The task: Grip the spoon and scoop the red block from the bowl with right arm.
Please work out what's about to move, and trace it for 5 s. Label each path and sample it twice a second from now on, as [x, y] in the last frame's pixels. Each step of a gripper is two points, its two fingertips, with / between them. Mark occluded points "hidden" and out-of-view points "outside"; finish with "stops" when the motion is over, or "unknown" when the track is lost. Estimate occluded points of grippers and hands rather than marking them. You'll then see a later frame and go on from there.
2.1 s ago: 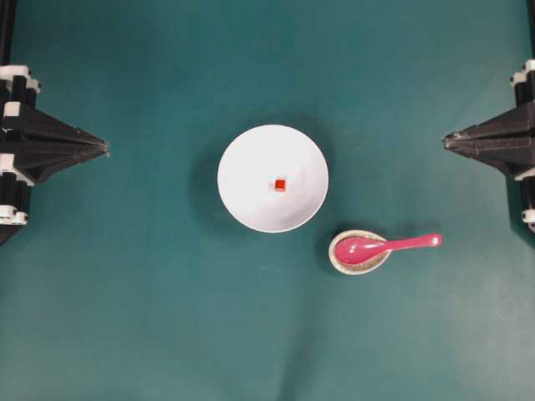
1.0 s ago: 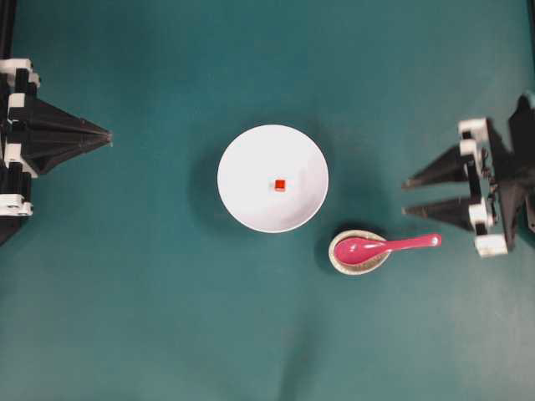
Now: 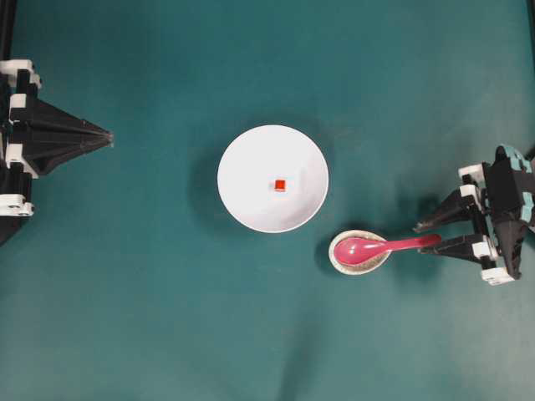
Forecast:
pink soup spoon: [381, 247] [381, 247] [381, 247] [379, 248] [375, 248] [371, 249] [355, 194] [352, 198] [331, 191] [305, 198] [306, 184]
robot's left gripper: [105, 137]/[105, 144] [106, 137]/[106, 145] [106, 134]/[106, 141] [108, 135]/[107, 143] [108, 135]/[107, 143] [108, 135]/[108, 143] [108, 137]/[108, 144] [108, 139]/[108, 147] [108, 140]/[108, 147] [108, 140]/[108, 148] [108, 149]/[107, 157]
robot's right gripper: [430, 258]/[422, 216] [423, 264]/[417, 223] [421, 260]/[416, 221] [420, 256]/[416, 225] [419, 255]/[415, 227] [417, 263]/[409, 232] [404, 212]/[400, 177] [403, 215]/[399, 181] [375, 208]/[383, 183] [335, 210]/[349, 187] [332, 197]/[347, 173]

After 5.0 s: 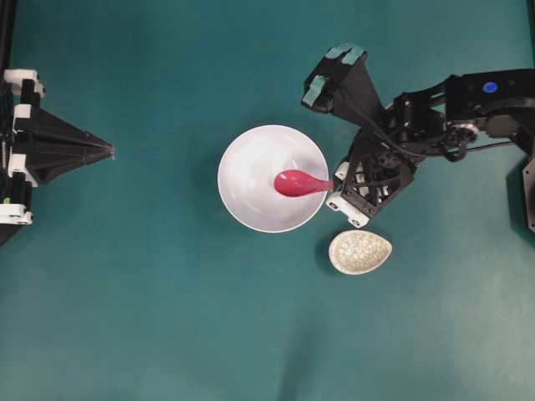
pink soup spoon: [306, 184] [308, 188] [307, 187] [309, 182] [311, 184] [292, 182] [276, 181] [268, 182] [262, 184] [262, 187] [292, 188]
small red block: hidden [280, 185] [280, 185] [280, 185] [280, 185] [263, 186] [247, 187] [238, 187] [234, 190] [251, 186] [271, 178]
robot's right gripper: [332, 197]/[347, 173] [331, 201]/[346, 177] [328, 198]/[343, 173] [329, 192]/[344, 167] [329, 194]/[344, 170] [310, 193]/[324, 169] [292, 193]/[306, 170] [285, 196]/[300, 173] [277, 194]/[292, 172] [276, 191]/[289, 174] [294, 184]/[307, 166]

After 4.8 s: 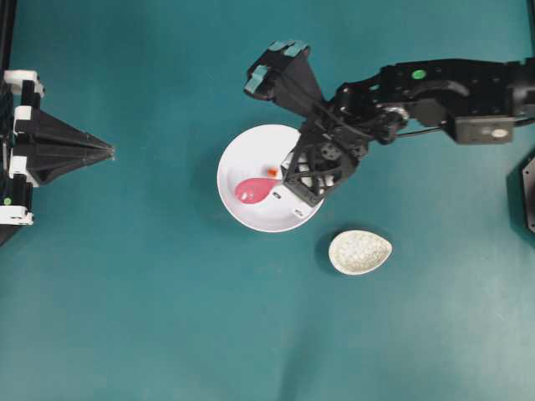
pink soup spoon: [264, 188] [335, 189] [359, 215] [383, 240] [372, 250] [376, 249] [384, 247] stops
small red block: [273, 172] [269, 188] stops
robot's right gripper: [281, 191]/[294, 173] [365, 193]/[376, 176] [426, 239]/[435, 223] [412, 244]/[423, 228] [412, 257]/[427, 223] [427, 236]/[433, 189] [424, 268]/[409, 217] [440, 271]/[425, 225] [430, 250]/[422, 205] [430, 257]/[422, 213] [430, 256]/[421, 213]

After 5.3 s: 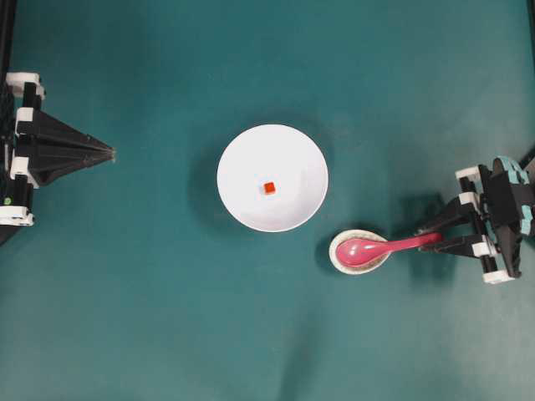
pink soup spoon: [384, 247] [383, 247] [375, 247] [356, 236] [335, 205] [315, 183] [297, 188] [301, 187] [283, 182] [269, 173] [267, 167]
small red block: [269, 188] [269, 188] [269, 188] [269, 188] [269, 188] [269, 188] [269, 188] [265, 186] [251, 179] [242, 171] [241, 166]
robot's right gripper: [431, 256]/[423, 221] [428, 255]/[421, 224] [426, 254]/[420, 224] [400, 259]/[395, 228] [383, 223]/[382, 190] [346, 194]/[353, 163] [323, 197]/[331, 167] [332, 197]/[339, 167] [308, 192]/[315, 163] [286, 175]/[294, 146] [296, 179]/[305, 151]

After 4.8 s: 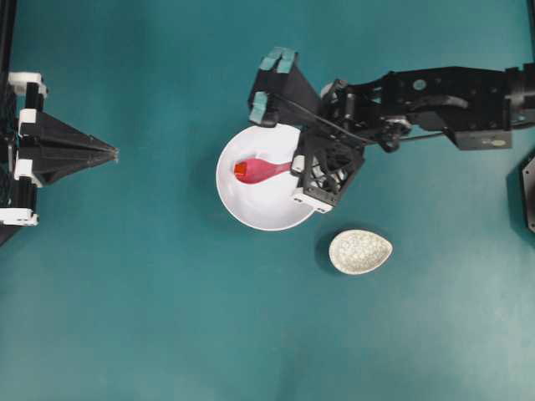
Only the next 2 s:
pink soup spoon: [264, 170] [270, 165] [286, 148] [287, 132] [287, 132]
small red block: [241, 169] [242, 161] [260, 143] [258, 127] [257, 127]
robot's right gripper: [290, 178]/[299, 149] [303, 178]/[313, 151] [331, 167]/[338, 138] [338, 153]/[344, 121] [338, 154]/[344, 122]

